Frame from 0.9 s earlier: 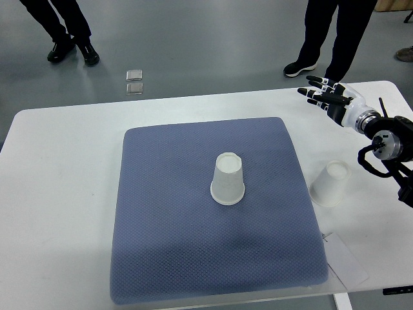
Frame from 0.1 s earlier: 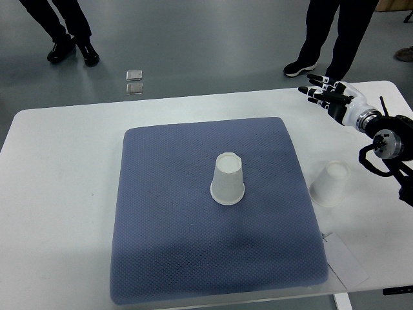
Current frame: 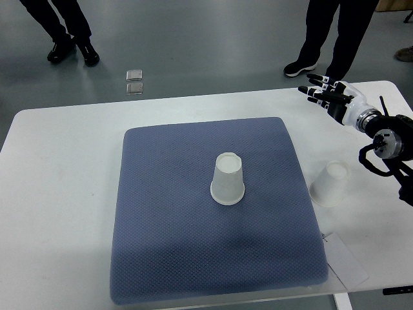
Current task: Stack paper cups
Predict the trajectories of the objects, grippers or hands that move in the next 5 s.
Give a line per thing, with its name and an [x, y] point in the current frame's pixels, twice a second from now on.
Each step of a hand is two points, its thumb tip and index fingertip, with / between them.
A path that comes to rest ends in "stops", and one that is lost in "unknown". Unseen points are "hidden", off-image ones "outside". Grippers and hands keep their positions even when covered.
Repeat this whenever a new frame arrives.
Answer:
white paper cup: [330, 184] [330, 184] [330, 184] [330, 184] [330, 184] [330, 184] [331, 185] [331, 184] [325, 160] [293, 116] [240, 127]
five-fingered robot hand: [313, 95]/[307, 76] [308, 92]/[301, 72] [308, 88]/[301, 65] [320, 128]/[307, 103] [333, 168]/[313, 141] [338, 175]/[318, 150] [343, 183]/[323, 159] [344, 187]/[325, 166] [335, 163]/[318, 144] [305, 119]/[285, 98] [253, 129]/[229, 110]

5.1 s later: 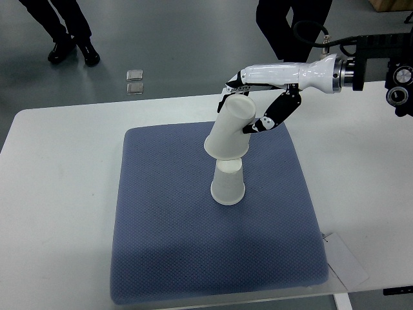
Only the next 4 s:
white paper cup: [230, 129] [234, 145] [228, 150] [226, 154] [227, 161] [227, 168] [228, 175] stops
five-fingered robot hand: [243, 130]/[218, 112] [245, 147]/[220, 131] [239, 152]/[214, 137] [236, 156]/[212, 140] [243, 142]/[220, 121] [250, 128]/[229, 102] [257, 114]/[237, 83] [273, 109]/[258, 82] [289, 105]/[278, 81]

